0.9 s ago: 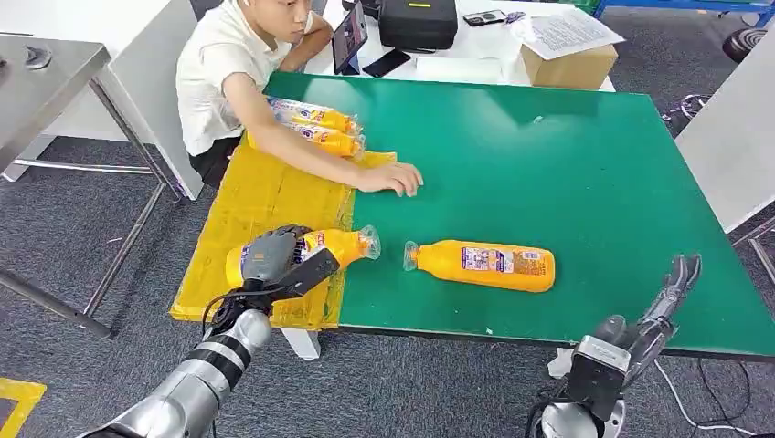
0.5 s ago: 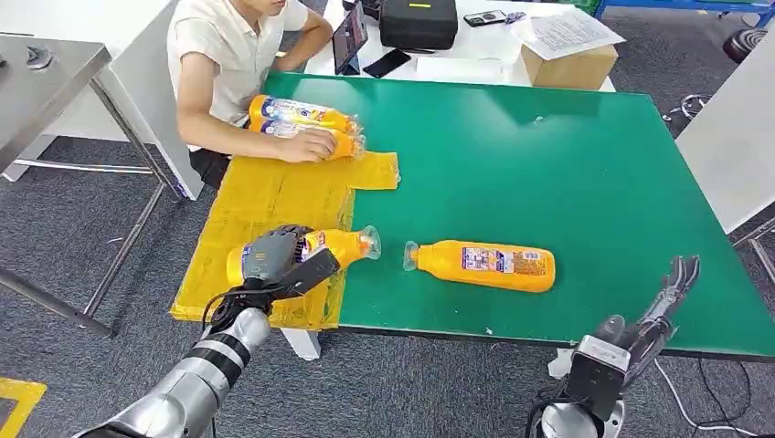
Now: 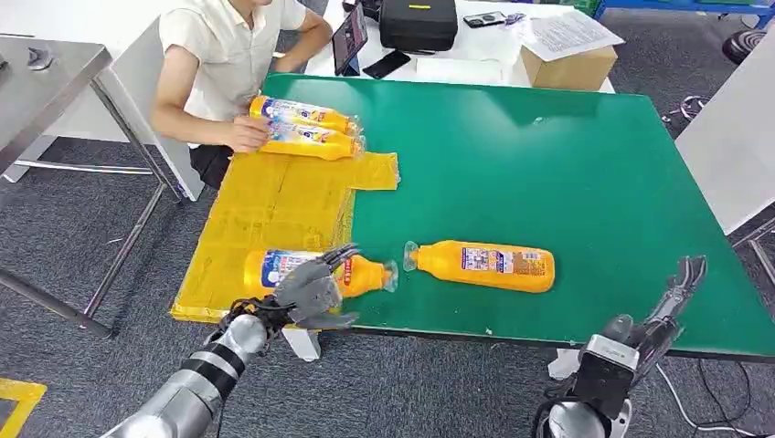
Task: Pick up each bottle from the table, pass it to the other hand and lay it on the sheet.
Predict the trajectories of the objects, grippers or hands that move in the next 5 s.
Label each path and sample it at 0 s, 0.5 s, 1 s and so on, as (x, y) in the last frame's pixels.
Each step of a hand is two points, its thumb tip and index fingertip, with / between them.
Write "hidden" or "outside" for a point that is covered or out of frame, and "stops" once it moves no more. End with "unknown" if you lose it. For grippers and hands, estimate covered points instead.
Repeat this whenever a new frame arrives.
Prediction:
orange detergent bottle: (317, 272) (316, 282) (316, 271) (293, 177) (294, 170) stops
orange detergent bottle: (482, 265) (482, 265) (482, 265) (482, 265) (482, 265) (479, 264) (466, 260) (466, 260) (466, 260) (467, 258) (464, 254)
left robot hand: (357, 317)/(357, 248) (350, 310)/(358, 255) (360, 298)/(328, 211) (392, 319)/(346, 223) (401, 325)/(359, 228) (418, 329)/(382, 232) (427, 331)/(397, 236) stops
right robot hand: (624, 317)/(687, 258) (625, 312)/(690, 252) (528, 306)/(607, 249) (523, 309)/(569, 250) (516, 308)/(561, 248) (495, 302)/(527, 242) (478, 299)/(504, 238) (477, 295)/(498, 234) (477, 289)/(499, 230) (480, 282)/(501, 231) (482, 279)/(501, 238)
human hand: (262, 120)/(269, 129) (265, 235)/(225, 264) (275, 238)/(258, 260) (246, 163)/(237, 186) (240, 183)/(230, 196) (253, 215)/(248, 225) (277, 214)/(271, 225) stops

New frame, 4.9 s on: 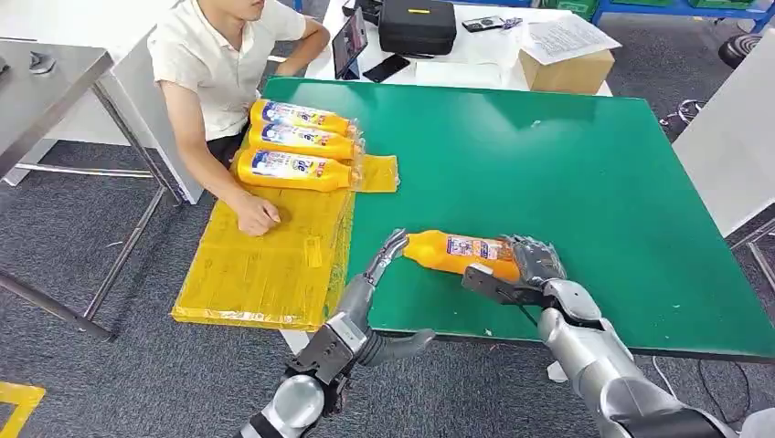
orange detergent bottle: (467, 255) (449, 247) (438, 254) (438, 249) (355, 279) (331, 275) (334, 269) (337, 263) (336, 256) (330, 249) (329, 242)
left robot hand: (434, 334)/(406, 236) (421, 319)/(387, 223) (383, 318)/(334, 244) (386, 325)/(346, 253) (395, 317)/(345, 246) (377, 298)/(346, 226) (371, 298)/(337, 233) (364, 299)/(328, 239) (361, 293)/(315, 240) (353, 283)/(304, 232) (333, 272)/(314, 218)
right robot hand: (483, 277)/(505, 237) (476, 288)/(487, 243) (444, 302)/(473, 253) (444, 298)/(476, 247) (390, 332)/(391, 264) (367, 329)/(368, 259) (373, 325)/(370, 263) (380, 321)/(372, 267) (415, 312)/(413, 253) (476, 315)/(501, 238) (522, 324)/(584, 233)
human hand: (279, 215)/(272, 226) (274, 215)/(268, 226) (275, 214)/(269, 225) (275, 214)/(269, 225) (276, 214)/(270, 225) (275, 213)/(269, 224) (275, 213)/(269, 224) (276, 214)/(270, 225) (271, 214)/(264, 225) (251, 198)/(247, 212) (225, 174)/(226, 189)

